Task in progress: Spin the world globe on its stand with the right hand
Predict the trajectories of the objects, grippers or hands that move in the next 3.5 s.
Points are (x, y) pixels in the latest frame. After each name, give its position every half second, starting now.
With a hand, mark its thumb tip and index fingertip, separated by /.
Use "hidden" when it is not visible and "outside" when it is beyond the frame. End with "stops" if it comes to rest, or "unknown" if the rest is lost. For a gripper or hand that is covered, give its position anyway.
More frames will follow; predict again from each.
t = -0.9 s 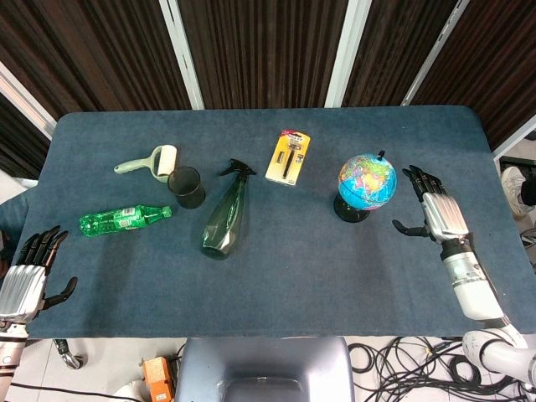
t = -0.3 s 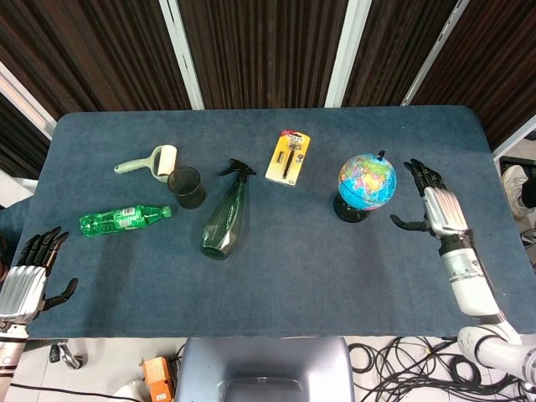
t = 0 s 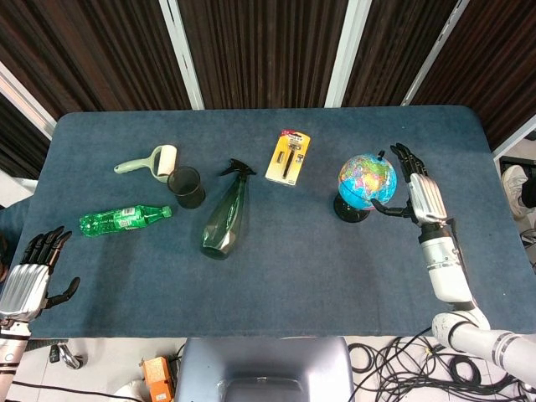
right robot hand: (372, 200)/(391, 147) (369, 199)/(388, 148) (386, 197)/(407, 148) (402, 196)/(424, 147) (386, 202)/(404, 150) (366, 200)/(382, 147) (375, 198)/(392, 147) (392, 194)/(412, 145)

